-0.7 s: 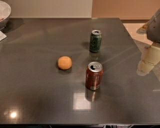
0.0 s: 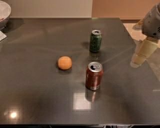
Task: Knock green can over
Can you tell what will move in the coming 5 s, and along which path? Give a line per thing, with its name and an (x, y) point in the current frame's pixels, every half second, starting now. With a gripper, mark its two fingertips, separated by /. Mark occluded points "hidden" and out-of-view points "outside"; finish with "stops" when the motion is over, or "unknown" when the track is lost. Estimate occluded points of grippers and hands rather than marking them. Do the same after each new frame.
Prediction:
green soda can: (96, 41) (96, 41) (96, 41) (95, 41) (94, 40) (97, 38) (99, 37) (101, 37) (100, 40) (100, 43) (99, 46)
robot gripper: (134, 65)/(134, 28) (122, 58)/(123, 31) (109, 51)/(112, 34) (99, 46)/(102, 36) (92, 43)/(94, 35) (95, 41)/(96, 34) (97, 40)/(98, 33) (99, 40)/(99, 33) (100, 43)/(99, 37) (99, 47)/(99, 40) (98, 50)/(98, 43)

